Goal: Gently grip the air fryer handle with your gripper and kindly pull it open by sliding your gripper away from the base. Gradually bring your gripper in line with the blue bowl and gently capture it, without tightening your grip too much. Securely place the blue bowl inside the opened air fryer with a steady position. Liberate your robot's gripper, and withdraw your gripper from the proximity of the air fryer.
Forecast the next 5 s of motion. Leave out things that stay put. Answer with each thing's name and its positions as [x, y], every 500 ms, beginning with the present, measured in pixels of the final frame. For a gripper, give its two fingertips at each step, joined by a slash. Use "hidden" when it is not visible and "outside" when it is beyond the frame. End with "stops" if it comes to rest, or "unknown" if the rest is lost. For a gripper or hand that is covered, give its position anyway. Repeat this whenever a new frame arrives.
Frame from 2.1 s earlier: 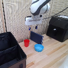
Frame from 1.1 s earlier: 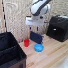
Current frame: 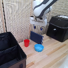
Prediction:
gripper: [41, 29]/[36, 28] [43, 29]/[38, 28] [46, 30]/[41, 28] [49, 31]/[45, 29] [52, 31]/[48, 29] [54, 32]/[49, 30] [56, 33]/[52, 32] [57, 33]/[52, 32] [56, 33]/[53, 32] [56, 33]/[54, 33] [54, 34]/[52, 33]

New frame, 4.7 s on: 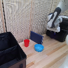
black air fryer basket: [59, 32] [57, 33] [56, 34] [54, 35] [53, 37] stops
gripper: [55, 34]/[53, 33] [53, 34]/[51, 33] [51, 34]/[49, 34] [49, 36]/[47, 35] [47, 39]/[46, 38] [47, 38]/[44, 37] [48, 31]/[44, 29] [50, 27]/[45, 26] [51, 28]/[45, 28] [51, 31]/[44, 31] [52, 38]/[45, 38]

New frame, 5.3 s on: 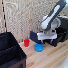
blue bowl: [39, 48] [39, 48] [39, 48] [39, 48] [39, 45] [38, 38] [38, 32] [37, 27] [39, 22] [43, 19] [48, 21]
gripper: [51, 42]/[44, 42] [48, 46]/[42, 47] [46, 48]/[41, 49] [45, 48]/[43, 49] [44, 45]/[44, 45] [43, 38]/[43, 38] [42, 32]/[42, 32] [41, 28]/[41, 28] [43, 23]/[43, 23] [48, 20]/[48, 20] [54, 21]/[54, 21]

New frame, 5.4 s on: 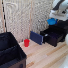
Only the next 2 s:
blue bowl: [52, 22] [52, 27] [52, 32] [51, 35] [50, 35]
gripper: [56, 23]/[56, 23] [56, 28]/[56, 28] [57, 33]/[56, 33] [55, 36]/[55, 36] [55, 34]/[53, 34]

